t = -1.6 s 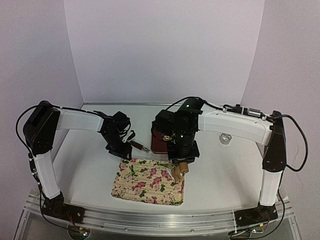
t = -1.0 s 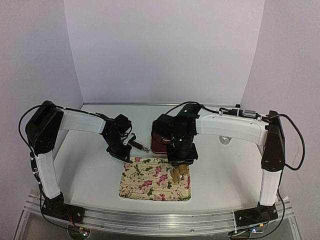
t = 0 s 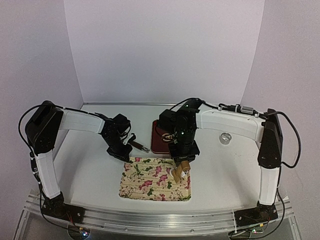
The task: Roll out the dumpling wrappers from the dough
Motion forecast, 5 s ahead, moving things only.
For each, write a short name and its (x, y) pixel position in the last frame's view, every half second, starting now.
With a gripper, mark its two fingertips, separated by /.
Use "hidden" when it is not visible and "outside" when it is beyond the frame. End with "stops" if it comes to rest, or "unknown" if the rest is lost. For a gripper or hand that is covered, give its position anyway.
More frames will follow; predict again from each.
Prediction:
floral cutting board: (155, 179) (156, 179) (156, 179) (155, 179) (153, 179) (150, 180) (150, 180) (149, 180) (149, 180) (152, 174) (152, 174)
white dough: (178, 173) (176, 172) (174, 172) (172, 171) (170, 173) (168, 175) (167, 177) (166, 179) (161, 182) stops
wooden dough roller: (181, 170) (177, 168) (174, 165) (172, 163) (174, 165) (176, 166) (177, 168) (177, 171) (176, 175) (173, 172) (173, 162)
left gripper: (132, 162)/(127, 162) (132, 162)/(127, 162) (132, 162)/(127, 162) (132, 162)/(128, 162) (132, 160)/(128, 160) (132, 158)/(128, 158) (133, 157)/(129, 157) (134, 156)/(130, 156) (135, 155)/(131, 155) (139, 150)/(135, 151) (135, 153)/(130, 154)
right gripper: (177, 166)/(182, 168) (174, 164)/(179, 165) (170, 161)/(175, 162) (168, 159)/(173, 160) (170, 160)/(175, 162) (172, 162)/(177, 164) (172, 164)/(178, 166) (172, 167)/(178, 169) (170, 171)/(176, 173) (168, 168)/(174, 170) (167, 158)/(173, 160)

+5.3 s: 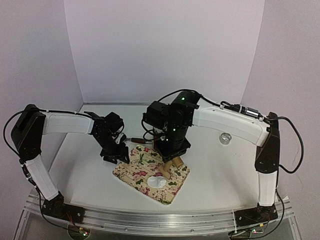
floral cutting board: (152, 174) (152, 174) (152, 174) (153, 174) (153, 174) (153, 174) (153, 174) (153, 174) (153, 174) (153, 174) (161, 166)
wooden dough roller: (170, 166) (170, 169) (169, 171) (171, 172) (171, 173) (171, 175) (171, 177) (171, 177) (172, 177) (173, 177) (171, 171)
dark red tray: (169, 136) (169, 136) (169, 136) (169, 136) (170, 136) (170, 136) (170, 136) (170, 136) (170, 136) (170, 136) (174, 130)
left gripper: (129, 163)/(117, 164) (126, 166)/(115, 167) (123, 169)/(113, 171) (119, 170)/(115, 172) (119, 170)/(115, 172) (119, 170)/(115, 172) (119, 170)/(115, 172) (119, 170)/(115, 172) (119, 170)/(115, 172) (119, 170)/(116, 172) (128, 163)/(124, 163)
right gripper: (165, 163)/(171, 164) (164, 165)/(170, 167) (163, 167)/(169, 169) (165, 169)/(171, 171) (166, 170)/(171, 172) (165, 172)/(171, 173) (165, 173)/(171, 175) (166, 174)/(171, 175) (166, 175)/(172, 176) (166, 175)/(172, 176) (165, 167)/(171, 169)

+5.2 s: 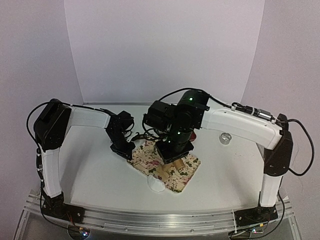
floral cutting board: (164, 163) (165, 163) (165, 162) (161, 160) (156, 162) (151, 167) stops
white dough: (156, 184) (156, 184) (157, 184) (157, 178) (154, 178) (150, 184) (150, 180) (152, 174) (153, 175) (154, 174) (155, 173)
wooden dough roller: (170, 168) (164, 170) (160, 179) (165, 172) (168, 166) (169, 166) (163, 179) (162, 172) (162, 160) (159, 166) (159, 171)
left gripper: (131, 160)/(128, 160) (132, 159)/(129, 160) (133, 158)/(129, 160) (129, 160)/(126, 161) (123, 164)/(120, 165) (118, 169)/(115, 170) stops
right gripper: (165, 164)/(171, 166) (159, 166)/(165, 168) (155, 176)/(161, 178) (160, 168)/(166, 170) (163, 162)/(169, 165) (162, 163)/(169, 166) (156, 176)/(162, 178) (156, 169)/(162, 171) (155, 157)/(161, 159) (152, 163)/(158, 165) (153, 168)/(159, 170)

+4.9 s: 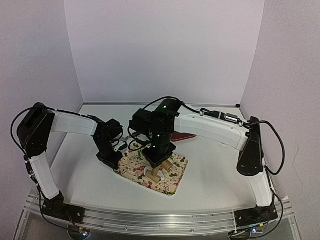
floral cutting board: (151, 168) (153, 166) (153, 167) (156, 167) (156, 166) (156, 167) (156, 168) (156, 169) (156, 168) (158, 165) (159, 163)
white dough: (154, 173) (157, 173) (161, 171) (161, 173) (162, 172) (161, 173) (161, 174) (160, 175) (160, 174) (161, 172) (164, 168)
wooden dough roller: (159, 170) (158, 173) (163, 170) (164, 165) (169, 166) (169, 167) (168, 167) (168, 169) (171, 166) (173, 163) (178, 160)
left gripper: (118, 169)/(115, 170) (119, 169)/(116, 170) (120, 167)/(117, 168) (123, 160)/(120, 160) (125, 158)/(121, 158) (125, 158)/(121, 158) (125, 158)/(121, 158) (125, 158)/(122, 158) (127, 155)/(123, 156) (129, 152)/(124, 154) (131, 149)/(126, 152)
right gripper: (154, 167)/(159, 170) (153, 170)/(159, 173) (157, 166)/(163, 168) (158, 161)/(164, 163) (163, 163)/(169, 165) (162, 165)/(169, 166) (162, 166)/(168, 167) (162, 166)/(168, 168) (166, 162)/(171, 164) (169, 158)/(175, 161) (175, 155)/(180, 157)

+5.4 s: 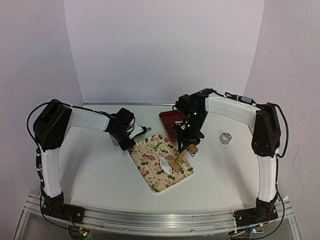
floral cutting board: (161, 161) (160, 160) (159, 160) (159, 160) (159, 160) (161, 157) (160, 158) (152, 162) (150, 164) stops
white dough: (166, 165) (161, 166) (159, 167) (159, 167) (159, 167) (165, 164) (166, 166) (152, 169) (148, 172) stops
wooden dough roller: (182, 157) (187, 153) (181, 150) (173, 156) (170, 161) (169, 165) (170, 166) (170, 161) (161, 167) (155, 166) (155, 169)
left gripper: (133, 147)/(127, 151) (133, 143)/(128, 145) (134, 142)/(125, 143) (136, 149)/(127, 150) (135, 155)/(128, 157) (135, 154)/(131, 156) (135, 152)/(132, 153) (137, 144)/(134, 145) stops
right gripper: (180, 152)/(186, 154) (183, 148)/(188, 150) (176, 145)/(182, 148) (169, 151)/(174, 153) (165, 156)/(170, 158) (165, 160)/(171, 162) (166, 161)/(172, 163) (165, 156)/(171, 158) (155, 163)/(161, 165) (150, 162)/(156, 164) (149, 165)/(155, 167)

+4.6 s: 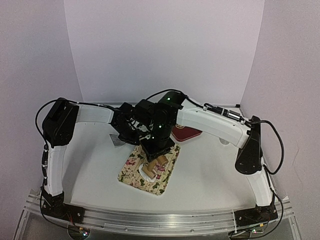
wooden dough roller: (154, 166) (155, 169) (157, 170) (157, 171) (157, 171) (158, 170) (159, 169) (160, 169) (162, 168) (164, 167) (168, 165)
left gripper: (139, 145)/(137, 145) (140, 145)/(136, 146) (140, 145)/(136, 147) (140, 147)/(135, 147) (139, 148)/(134, 149) (135, 155)/(130, 156) (130, 162)/(126, 163) (127, 167)/(123, 167) stops
right gripper: (149, 161)/(155, 164) (149, 165)/(155, 167) (151, 166)/(157, 168) (152, 166)/(158, 168) (152, 165)/(158, 168) (153, 165)/(159, 168) (155, 164)/(160, 167) (157, 163)/(162, 166) (159, 163)/(165, 166) (162, 162)/(167, 165) (166, 160)/(171, 163)

